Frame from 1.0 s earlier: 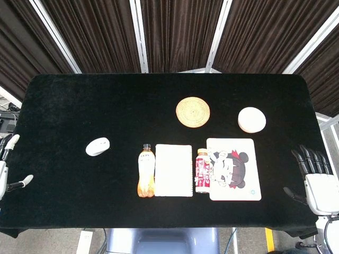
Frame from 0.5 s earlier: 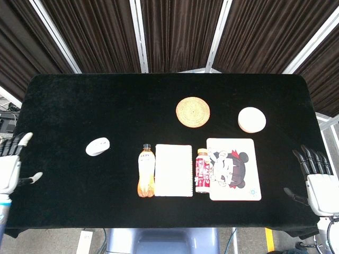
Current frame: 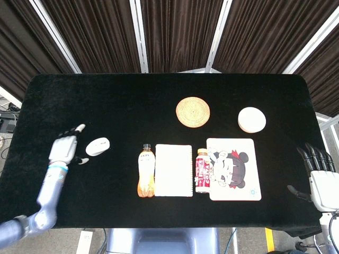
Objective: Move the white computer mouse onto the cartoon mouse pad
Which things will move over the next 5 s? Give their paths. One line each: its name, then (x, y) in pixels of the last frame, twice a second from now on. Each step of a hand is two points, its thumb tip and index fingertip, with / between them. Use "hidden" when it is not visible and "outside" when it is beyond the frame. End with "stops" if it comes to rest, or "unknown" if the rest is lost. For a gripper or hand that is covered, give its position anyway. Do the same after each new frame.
white computer mouse: (97, 147) (98, 147) (100, 148) (115, 136) (149, 130) (171, 141) (177, 148) stops
left robot hand: (87, 159)/(84, 125) (99, 158)/(97, 130) (100, 157)/(100, 140) (116, 146)/(116, 127) (146, 140)/(152, 121) (164, 150)/(174, 133) (170, 156)/(180, 136) (167, 150)/(179, 117) (126, 127)/(126, 87) (51, 137)/(38, 95) (34, 151)/(16, 110)
right robot hand: (288, 186)/(298, 148) (289, 185)/(299, 148) (289, 185)/(299, 148) (292, 184)/(303, 147) (296, 182)/(309, 145) (299, 181)/(313, 144) (302, 180)/(316, 144) (301, 180)/(315, 143) (292, 177)/(302, 139) (257, 165)/(253, 128) (202, 159)/(185, 126)

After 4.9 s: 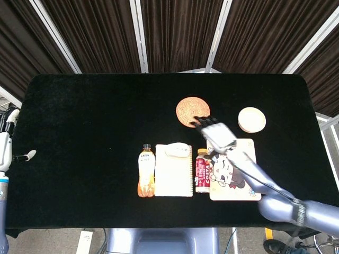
white computer mouse: (177, 150) (177, 150) (177, 150) (177, 150) (176, 151) (182, 156) hidden hidden hidden hidden (234, 171)
left robot hand: (35, 151)/(18, 110) (30, 151)/(11, 110) (28, 150)/(9, 110) (28, 150)/(9, 110) (29, 151)/(10, 111) (32, 153)/(15, 113) (36, 153)/(21, 114) (39, 153)/(25, 114) (42, 153)/(30, 115) (43, 154)/(31, 115) (41, 154)/(28, 114)
right robot hand: (208, 158)/(191, 123) (183, 163)/(168, 136) (183, 162)/(169, 138) (180, 161)/(166, 142) (180, 161)/(165, 144) (185, 166)/(167, 150) (215, 176)/(195, 170) (242, 179)/(227, 175) (242, 181)/(230, 178) (235, 182)/(220, 178) (230, 182)/(210, 177)

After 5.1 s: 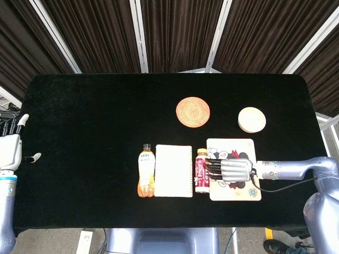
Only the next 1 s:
left robot hand: (40, 153)/(28, 114) (41, 155)/(28, 114) (35, 166)/(21, 125)
right robot hand: (229, 182)/(209, 177) (233, 176)/(209, 163) (260, 169)/(251, 137)

